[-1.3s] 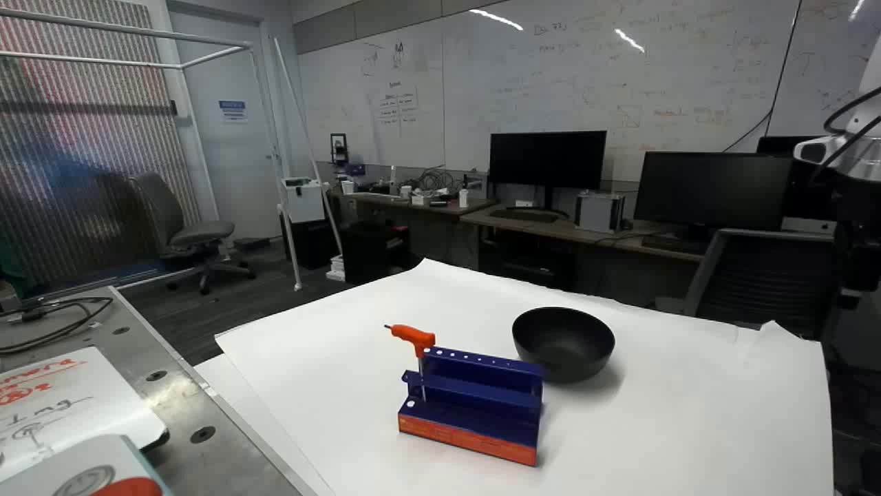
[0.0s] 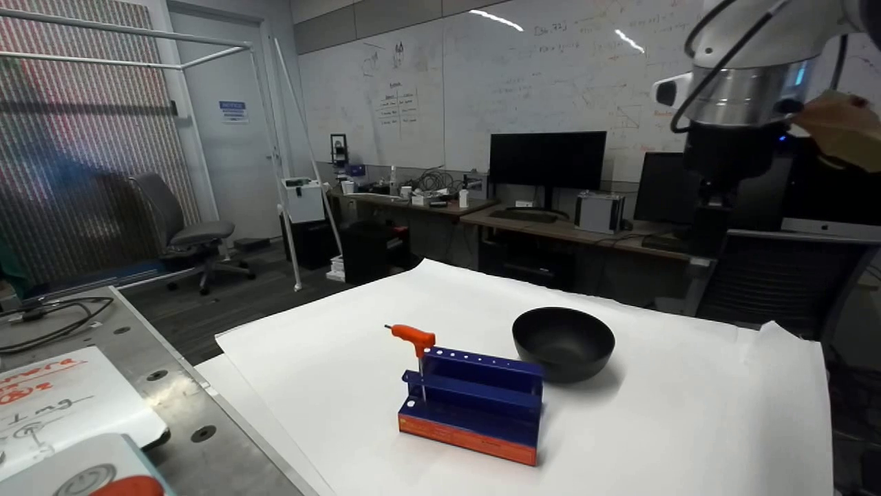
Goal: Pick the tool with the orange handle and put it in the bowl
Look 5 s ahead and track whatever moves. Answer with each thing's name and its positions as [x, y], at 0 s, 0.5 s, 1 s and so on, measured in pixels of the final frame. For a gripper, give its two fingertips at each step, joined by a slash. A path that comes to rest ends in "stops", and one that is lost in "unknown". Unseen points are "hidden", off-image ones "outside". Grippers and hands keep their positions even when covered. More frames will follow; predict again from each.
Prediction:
orange T-handle hex key: [417, 346] [417, 346] [417, 346] [417, 346] [418, 347] [432, 343] [441, 336] [444, 330] [446, 310] [457, 280] [503, 270]
gripper: [704, 236]/[697, 275] [588, 288]/[565, 327] [505, 319]/[473, 357] [455, 333]/[417, 371] [426, 335]/[400, 362] [428, 338]/[421, 346] [437, 333]/[434, 337] [439, 327]/[435, 331] [436, 306]/[432, 310] [447, 273]/[443, 276] [496, 262]/[492, 266]

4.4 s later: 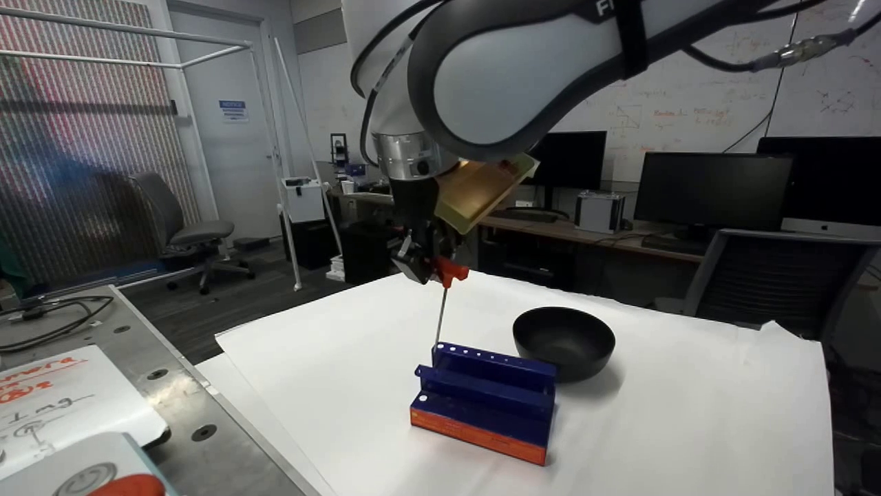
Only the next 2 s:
orange T-handle hex key: [447, 282] [494, 272] [536, 267] [556, 278] [556, 302]
gripper: [442, 279]/[438, 283] [485, 262]/[482, 266] [535, 261]/[531, 265] [553, 273]/[550, 277] [550, 297]/[547, 301]

